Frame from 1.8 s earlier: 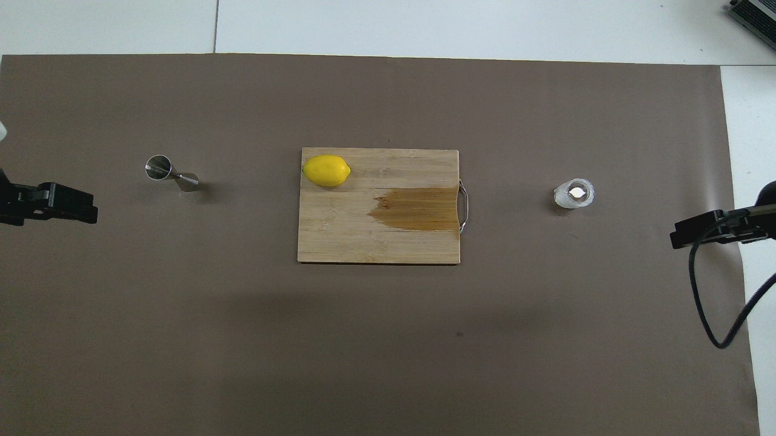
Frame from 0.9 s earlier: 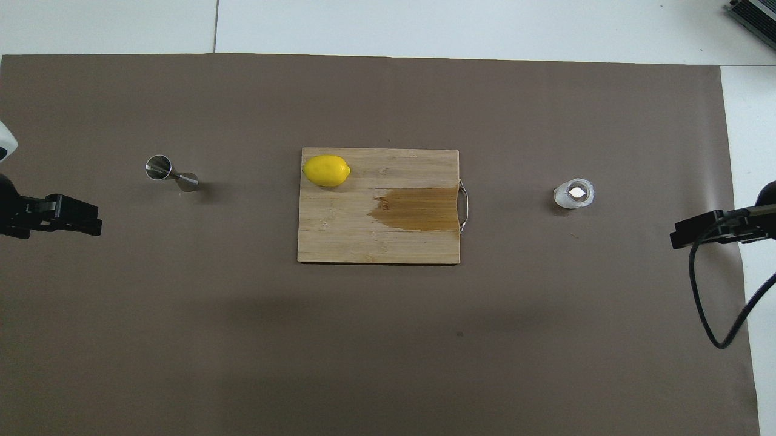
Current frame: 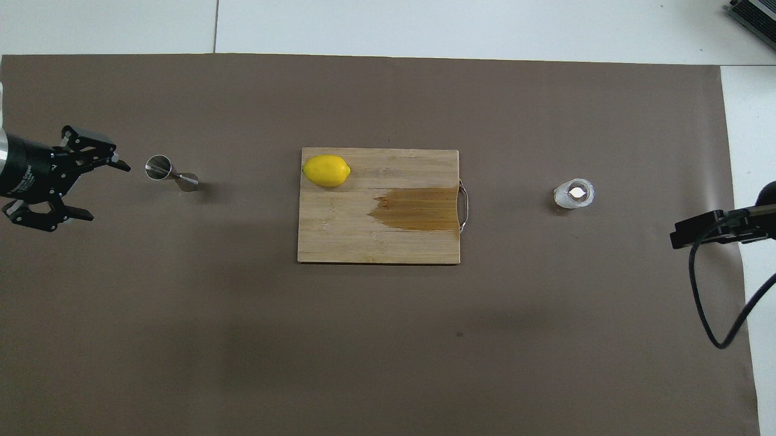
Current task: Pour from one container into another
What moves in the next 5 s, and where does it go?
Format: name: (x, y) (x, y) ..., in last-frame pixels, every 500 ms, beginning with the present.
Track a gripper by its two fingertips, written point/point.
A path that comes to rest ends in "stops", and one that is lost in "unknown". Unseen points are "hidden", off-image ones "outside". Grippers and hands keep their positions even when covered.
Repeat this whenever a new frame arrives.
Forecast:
robot's left gripper: (123, 166)/(91, 213) (113, 155)/(109, 209) (106, 150)/(126, 196) (108, 160)/(137, 197) (110, 165)/(144, 194) (135, 168)/(171, 190) (131, 164)/(170, 180) (136, 158)/(175, 173) (136, 156)/(175, 170) (144, 155)/(183, 169) (145, 153)/(181, 166)

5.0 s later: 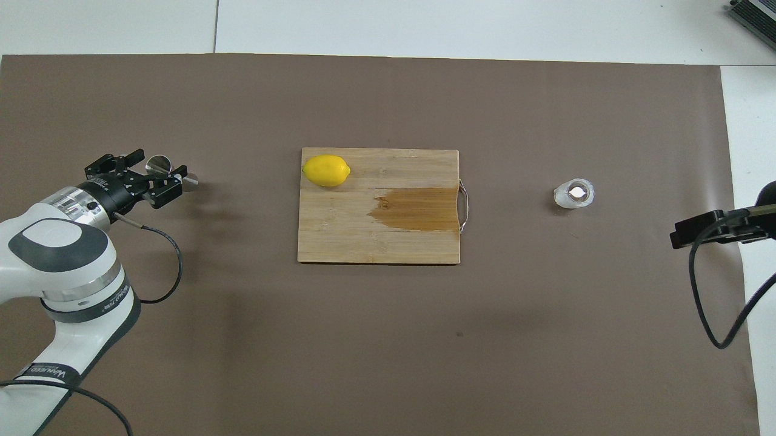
metal jigger: (171, 173) (171, 173) (171, 173) (171, 173) (170, 173) (168, 173) (161, 180) (161, 179) (160, 175) (179, 164) (237, 152)
robot's left gripper: (144, 153)/(182, 166) (147, 153)/(181, 165) (149, 154)/(180, 165) (150, 156)/(181, 167) (149, 156)/(178, 166) (154, 157)/(175, 164) (163, 159)/(170, 161) (163, 156)/(170, 159) (176, 148)/(176, 148) (194, 136)/(195, 136) (261, 121)/(261, 121)

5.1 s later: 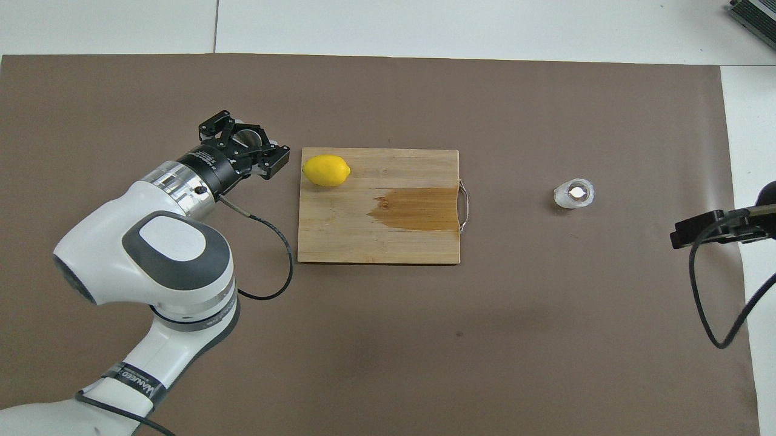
metal jigger: (253, 149) (321, 170) (339, 162) (353, 162) (395, 169) (405, 178) (412, 186) (410, 190) (410, 191) (408, 191) (402, 187)
robot's left gripper: (276, 126)/(276, 126) (337, 145)/(337, 145) (355, 132)/(355, 132) (376, 138)/(376, 138) (414, 146)/(414, 146) (424, 159)/(426, 161) (426, 168)/(428, 169) (424, 170)/(429, 173) (423, 168)/(430, 174) (417, 162)/(435, 176) (404, 150)/(440, 179)

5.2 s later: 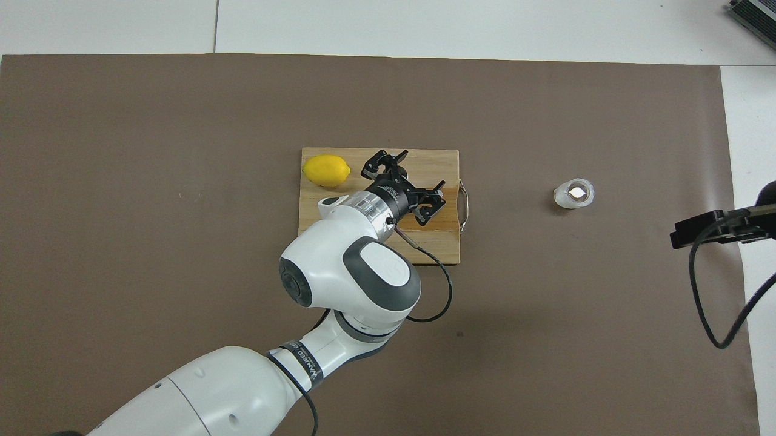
robot's left gripper: (403, 149)/(440, 178) (399, 117)/(440, 149) (405, 102)/(436, 147) (396, 113)/(407, 166) (340, 129)/(333, 182) (269, 133)/(248, 180) (195, 122)/(161, 162) (144, 139)/(90, 153) (107, 198)/(40, 197) (115, 212)/(49, 210) (114, 214)/(49, 213)
robot's right gripper: (742, 236)/(677, 240) (742, 236)/(677, 240) (750, 236)/(685, 240) outside/(731, 248) outside/(762, 233) (695, 166)/(681, 212) (624, 166)/(619, 209) (594, 177)/(591, 218) (585, 176)/(583, 216) (569, 174)/(568, 214) (568, 176)/(566, 214)

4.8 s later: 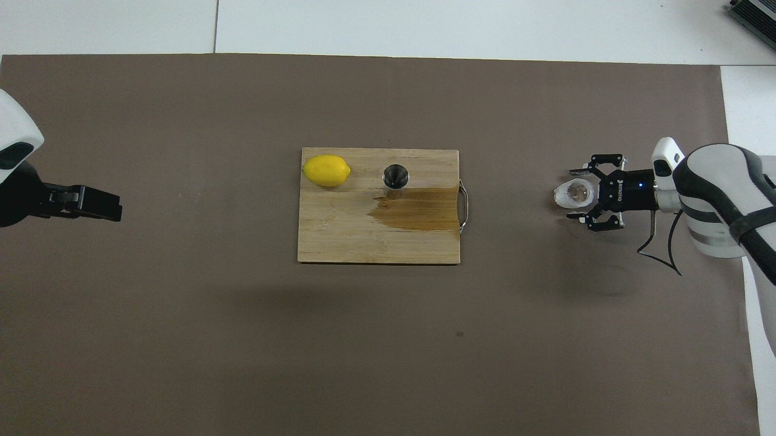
small clear glass: (575, 194) (575, 194) (563, 187) (531, 174) (493, 170) (452, 165) (442, 163) (422, 163) (421, 166) (416, 168) (415, 168)
robot's right gripper: (571, 175)/(568, 214) (564, 182)/(562, 208) (547, 172)/(545, 194) (503, 159)/(500, 183) (467, 171)/(465, 195) (448, 157)/(443, 182) (431, 152)/(426, 177) (424, 152)/(421, 177) (428, 154)/(427, 179) (422, 152)/(423, 177) (421, 152)/(422, 177)

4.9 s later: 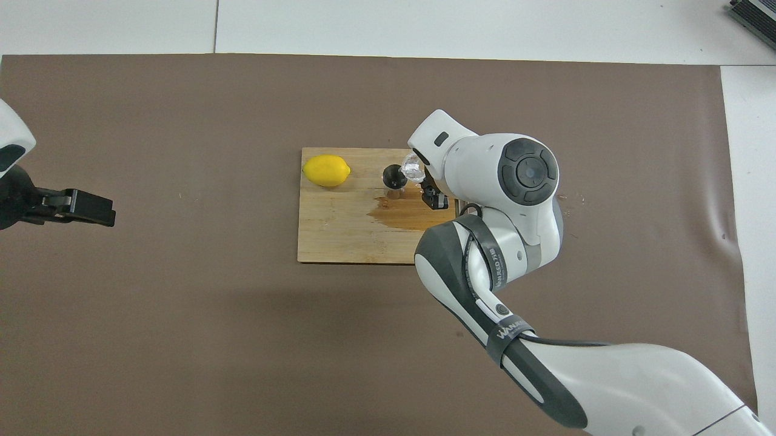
small clear glass: (415, 168) (415, 168) (415, 168) (415, 168) (415, 167) (416, 166) (415, 163) (422, 160) (480, 149) (545, 169) (565, 186)
robot's right gripper: (421, 152)/(422, 177) (422, 151)/(423, 176) (422, 151)/(423, 175) (422, 151)/(423, 176) (425, 151)/(425, 176) (423, 151)/(422, 176) (420, 152)/(418, 177) (430, 146)/(428, 171) (470, 136)/(468, 161) (536, 158)/(533, 181) (562, 183)/(560, 205)

